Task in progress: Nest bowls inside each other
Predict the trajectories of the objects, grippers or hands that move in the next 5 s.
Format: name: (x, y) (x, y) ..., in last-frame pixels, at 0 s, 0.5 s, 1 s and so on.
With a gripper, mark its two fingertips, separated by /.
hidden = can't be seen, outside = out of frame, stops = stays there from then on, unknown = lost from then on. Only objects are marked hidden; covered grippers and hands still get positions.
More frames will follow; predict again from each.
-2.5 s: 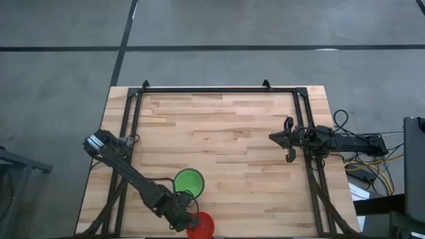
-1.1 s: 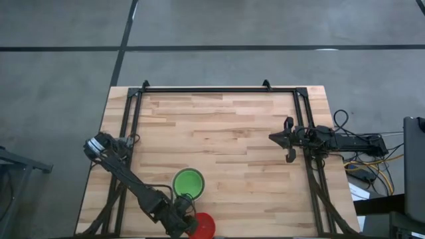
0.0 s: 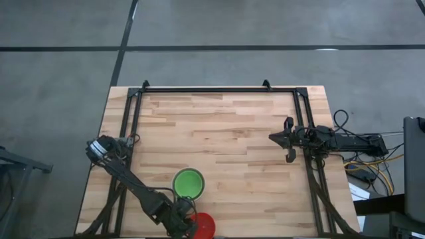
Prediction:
red bowl: (201, 226) (201, 227) (199, 228) (198, 229) (197, 229) (197, 227) (199, 222) (201, 220) (203, 220) (206, 223) (211, 227)
left gripper: (184, 232)/(192, 228) (185, 232)/(191, 229) (186, 232)/(189, 230) (187, 232)/(189, 231) (187, 233)/(189, 232) (187, 232)/(189, 231) (188, 230)/(190, 228) (189, 228)/(191, 226) (191, 228)/(193, 226) (194, 230)/(196, 229) (198, 234)/(200, 233)

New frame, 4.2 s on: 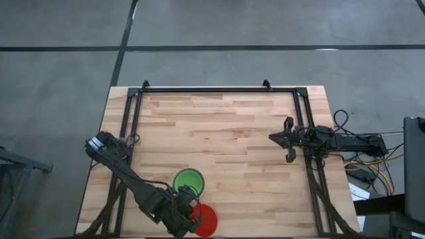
red bowl: (203, 220) (208, 225) (213, 229) (216, 233) (214, 232) (205, 219) (195, 203) (186, 190) (184, 185) stops
left gripper: (191, 228)/(193, 226) (196, 232)/(198, 230) (200, 236)/(202, 234) (202, 238)/(204, 237) (198, 237)/(200, 236) (190, 221)/(192, 220) (182, 202)/(184, 201) (174, 185)/(176, 184) (173, 182)/(175, 180) stops

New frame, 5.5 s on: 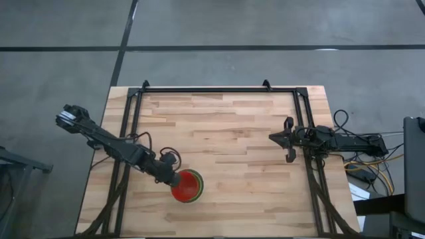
left gripper: (175, 183)/(177, 182) (176, 183)/(179, 180) (177, 184)/(181, 179) (178, 184)/(184, 177) (182, 183)/(193, 170) (185, 182)/(199, 169) (189, 176)/(195, 170) (187, 169)/(188, 167) (173, 161)/(174, 159) (166, 159)/(167, 157) (165, 160)/(166, 158)

